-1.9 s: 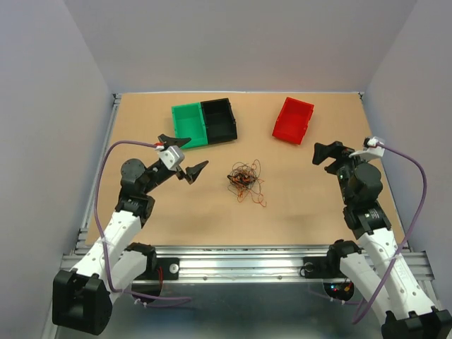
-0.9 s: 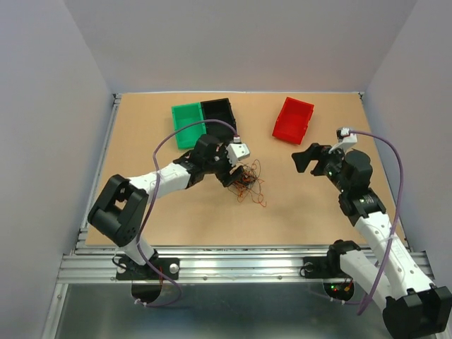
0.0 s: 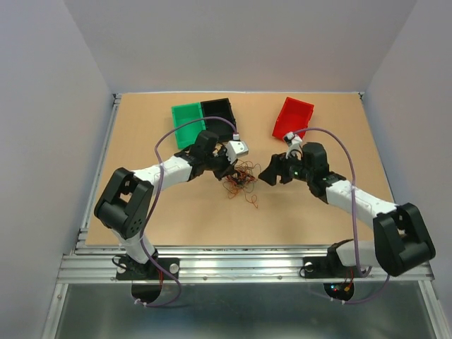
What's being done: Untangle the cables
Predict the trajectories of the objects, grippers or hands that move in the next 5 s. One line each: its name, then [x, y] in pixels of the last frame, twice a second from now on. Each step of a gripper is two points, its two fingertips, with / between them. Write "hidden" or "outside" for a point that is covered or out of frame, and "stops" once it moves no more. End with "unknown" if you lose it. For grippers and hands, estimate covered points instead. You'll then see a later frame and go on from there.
thin dark cable: [240, 176] [237, 174] [226, 165] [223, 167] [222, 173] [222, 165] [216, 167] [216, 176] [223, 171] [231, 157] [233, 153]
thick black cable: [239, 177] [237, 176] [228, 169] [228, 172] [226, 175] [228, 167] [219, 170] [216, 180] [227, 177] [253, 171] [270, 176]
orange cable: [241, 182] [238, 181] [226, 173] [229, 169] [223, 176] [221, 169] [215, 169] [214, 178] [221, 177] [243, 170] [259, 175]
thin dark cable: [244, 181] [241, 179] [236, 173] [237, 183] [236, 183] [234, 175] [225, 178] [222, 188] [229, 186] [248, 182] [266, 189]
robot's left gripper: [235, 172]/[235, 172] [236, 171]/[236, 171] [218, 152]/[218, 152] [225, 155]/[225, 155] [230, 162]/[230, 162] [218, 151]/[218, 151] [210, 144]/[210, 144] [224, 159]/[224, 159] [220, 155]/[220, 155] [196, 138]/[196, 138] [187, 132]/[187, 132]
robot's right gripper: [258, 176]/[269, 171] [241, 171]/[250, 167] [251, 161]/[251, 161] [250, 165]/[263, 159] [234, 187]/[242, 176] [234, 172]/[235, 171] [248, 167]/[262, 160] [233, 180]/[245, 165] [225, 173]/[228, 170] [257, 162]/[257, 162] [275, 175]/[279, 174]

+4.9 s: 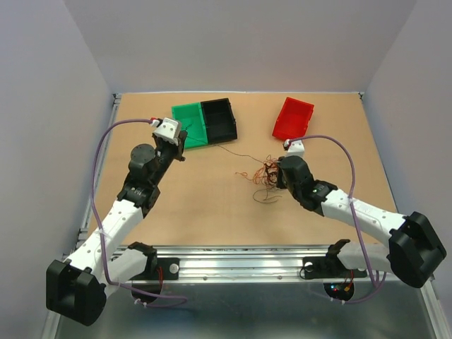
thin dark cable: [233, 152] [234, 158] [235, 160] [236, 159] [237, 157] [242, 164] [239, 163] [233, 165] [228, 167] [221, 166] [216, 161]
thick black cable: [273, 174] [261, 180] [261, 181] [260, 182] [260, 183] [252, 182] [239, 179] [233, 179] [229, 177] [225, 172] [223, 168]
orange cable: [261, 174] [249, 179] [249, 179] [248, 180] [247, 180] [247, 180] [240, 178] [234, 178] [228, 177] [222, 175] [217, 171]
thin dark cable: [268, 188] [258, 191] [258, 191] [257, 192] [255, 194] [247, 192] [235, 190] [230, 190] [228, 189] [225, 186] [224, 183]
robot's left gripper: [186, 131]/[186, 131] [200, 138]/[200, 138] [207, 146]/[207, 146] [205, 143]/[205, 143] [210, 143]/[221, 159] [229, 157]/[234, 169] [235, 160]/[238, 166] [236, 155]/[239, 162] [235, 156]/[235, 156] [229, 148]/[229, 148] [228, 146]/[228, 146]
robot's right gripper: [278, 173]/[278, 173] [253, 180]/[270, 174] [238, 174]/[248, 166] [240, 161]/[240, 161] [237, 161]/[237, 161] [236, 152]/[236, 152] [233, 143]/[233, 143] [225, 146]/[225, 146] [222, 144]/[232, 140] [226, 166]/[234, 160] [221, 171]/[222, 171]

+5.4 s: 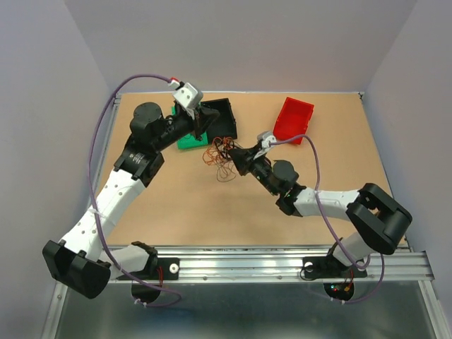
thin dark cable: [211, 137] [187, 121] [172, 104] [192, 96] [204, 108] [193, 112] [188, 117] [186, 123] [189, 124] [192, 126] [192, 126]
thick black cable: [227, 148] [249, 145] [280, 159] [282, 170] stops
orange cable: [220, 153] [240, 150] [269, 160] [272, 167] stops
thin dark cable: [226, 165] [245, 164] [273, 172] [278, 179] stops
robot's left gripper: [217, 111]/[217, 111] [208, 95]/[208, 95] [155, 67]/[155, 67] [206, 78]/[206, 78] [223, 84]/[223, 84] [212, 94]/[212, 94] [198, 109]/[198, 109] [196, 114]/[196, 114] [195, 122]/[195, 122] [195, 129]/[199, 131] [184, 117]/[200, 123]
robot's right gripper: [230, 151]/[230, 151] [248, 135]/[248, 135] [294, 168]/[295, 168] [285, 166]/[293, 168] [282, 167]/[290, 168] [282, 166]/[289, 167] [280, 167]/[288, 168] [280, 167]/[287, 168] [279, 167]/[287, 168] [279, 167]/[287, 168] [276, 170]/[287, 171]

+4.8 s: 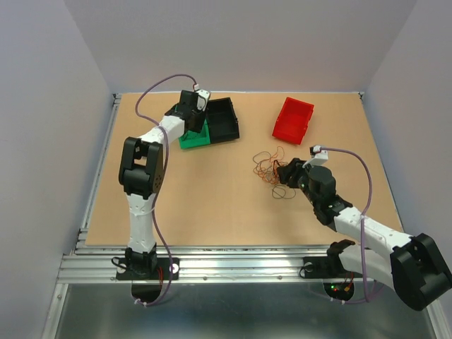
robot's left gripper: [190, 125]/[199, 128] [185, 115]/[202, 123] [194, 121]/[208, 129] [193, 136]/[206, 147] [196, 150]/[199, 153] [197, 144]/[197, 144] [200, 141]/[209, 148] [202, 149]/[211, 157] [205, 146]/[210, 151] [207, 150]/[207, 150] [202, 123]/[202, 123]

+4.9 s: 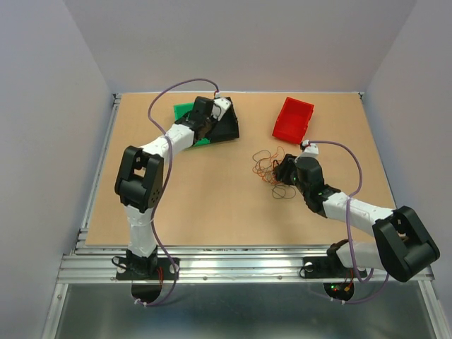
thick black cable: [282, 170] [282, 170] [282, 170] [282, 170] [282, 170] [282, 171] [281, 172] [274, 173] [265, 175] [265, 168] [258, 153]
orange cable: [271, 167] [271, 167] [271, 167] [271, 167] [271, 167] [274, 169] [275, 171] [269, 175] [261, 180] [262, 177] [261, 166]
thin dark cable: [278, 179] [278, 179] [278, 179] [278, 179] [278, 179] [280, 181] [280, 183] [273, 185] [263, 189] [263, 185] [261, 174]
robot's left gripper: [205, 130]/[205, 130] [197, 119]/[197, 119] [190, 128]/[197, 132] [187, 110]/[202, 118] [243, 129]/[257, 141] [259, 153]/[270, 166] [258, 157]/[268, 168] [246, 148]/[256, 159] [245, 140]/[252, 157] [255, 155]/[260, 170] [261, 165]/[261, 166]
robot's right gripper: [275, 167]/[284, 169] [275, 167]/[284, 169] [275, 167]/[284, 169] [279, 170]/[279, 170] [280, 167]/[285, 168] [290, 169]/[298, 171] [290, 175]/[290, 175] [278, 170]/[278, 170] [267, 161]/[267, 161] [266, 155]/[266, 155] [267, 149]/[267, 149]

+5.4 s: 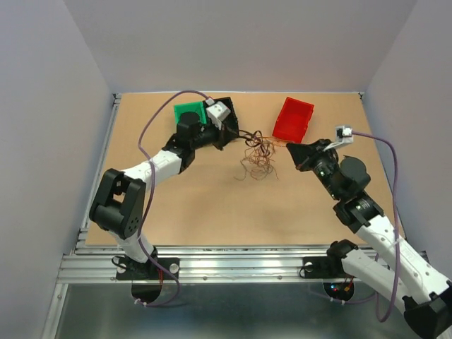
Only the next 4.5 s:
thick black cable: [252, 139] [246, 140] [240, 141] [234, 142] [229, 147] [229, 149] [229, 150] [204, 135] [169, 127] [182, 124]
orange cable: [259, 155] [263, 158] [266, 161] [270, 164] [254, 171] [251, 174] [250, 175] [258, 175] [278, 173] [277, 173]
thin dark cable: [259, 165] [269, 170] [279, 175] [290, 181] [279, 179] [272, 178] [267, 176] [267, 173] [280, 172] [280, 172]
robot's left gripper: [238, 135]/[238, 135] [223, 126]/[223, 126] [207, 118]/[207, 118] [215, 119]/[215, 119] [221, 124]/[221, 124] [228, 131]/[228, 131] [226, 131]/[226, 131] [188, 110]/[188, 110] [159, 104]/[159, 104] [175, 107]/[175, 107]
robot's right gripper: [288, 142]/[288, 142] [348, 150]/[348, 150] [356, 156]/[356, 156] [333, 156]/[333, 156] [264, 169]/[282, 163] [239, 180]/[251, 168] [222, 170]/[231, 162] [236, 159]/[236, 159] [276, 154]/[276, 154] [274, 154]/[274, 154]

